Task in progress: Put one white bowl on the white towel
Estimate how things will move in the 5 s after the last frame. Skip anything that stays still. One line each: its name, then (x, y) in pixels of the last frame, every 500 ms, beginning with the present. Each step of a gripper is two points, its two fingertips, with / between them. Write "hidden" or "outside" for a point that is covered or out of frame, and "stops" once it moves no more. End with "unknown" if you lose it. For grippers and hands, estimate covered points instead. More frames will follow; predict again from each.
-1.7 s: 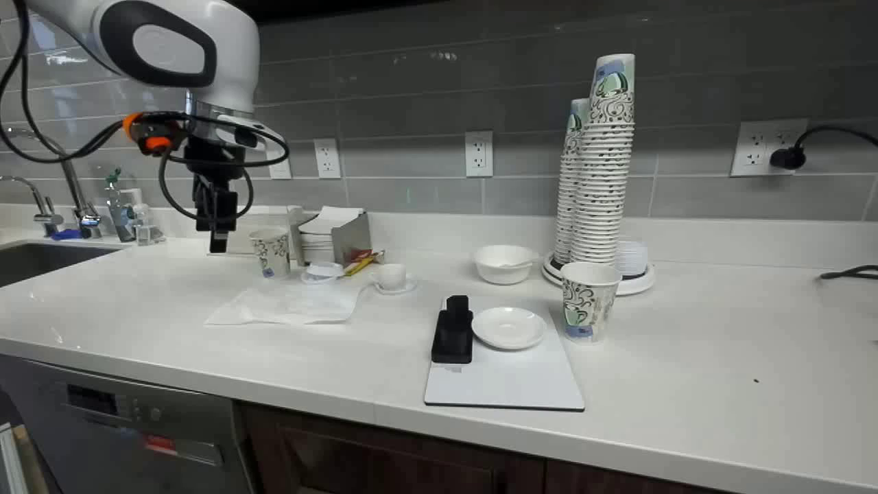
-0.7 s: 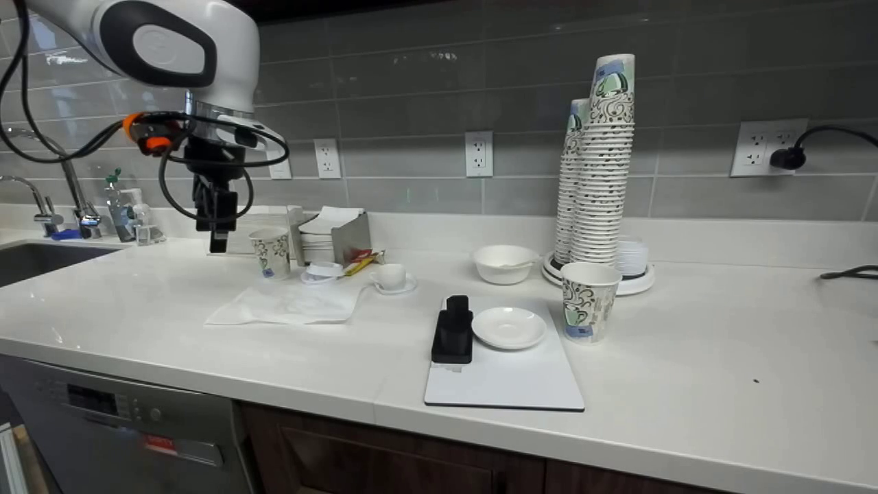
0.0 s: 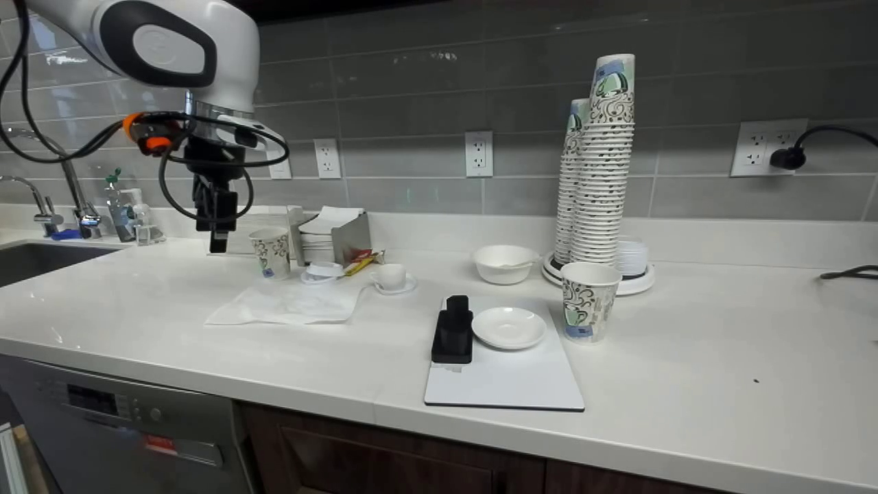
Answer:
gripper: (218, 252)/(206, 233) (236, 242)/(216, 226) (269, 208)/(242, 202) (302, 226)/(282, 209) (313, 253)/(299, 230) (313, 247)/(306, 218) (318, 262)/(322, 231) (318, 280)/(328, 250) (319, 282)/(329, 256) stops

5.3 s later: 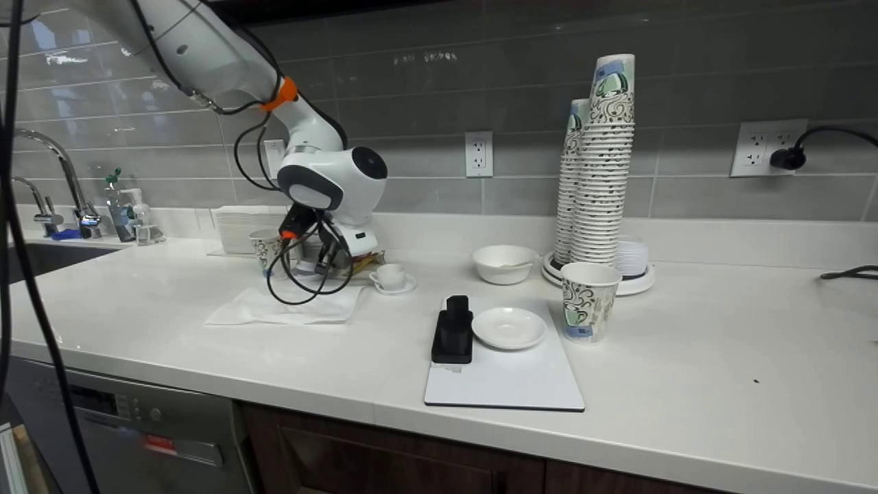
small shallow white bowl: (324, 270) (321, 270) (317, 270) (317, 270) (317, 270) (317, 271) (317, 272) (316, 272) (314, 269) (311, 253) (322, 236)
gripper: (319, 274)/(325, 261) (309, 275)/(317, 256) (294, 271)/(303, 250) (295, 270)/(301, 254) (298, 272)/(304, 253) (303, 275)/(307, 257) (306, 273)/(308, 255) (310, 262)/(311, 257) (311, 255)/(311, 250) (300, 236)/(300, 234) (322, 231)/(322, 229)

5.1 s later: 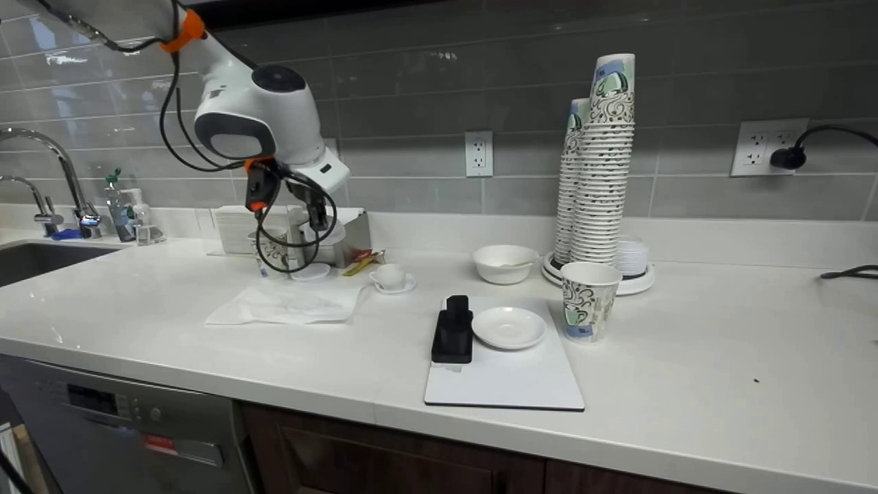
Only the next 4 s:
small shallow white bowl: (324, 233) (325, 265) (366, 296) (361, 294) (355, 292) (350, 290) (352, 298) (354, 307) (355, 312)
white paper towel: (288, 305) (289, 305) (310, 316) stops
gripper: (323, 231)/(323, 229) (323, 265)/(323, 263) (366, 295)/(366, 293) (341, 247)/(341, 246) (322, 261)/(322, 261) (353, 291)/(353, 291) (357, 300)/(359, 301) (343, 278)/(344, 276) (322, 262)/(315, 250)

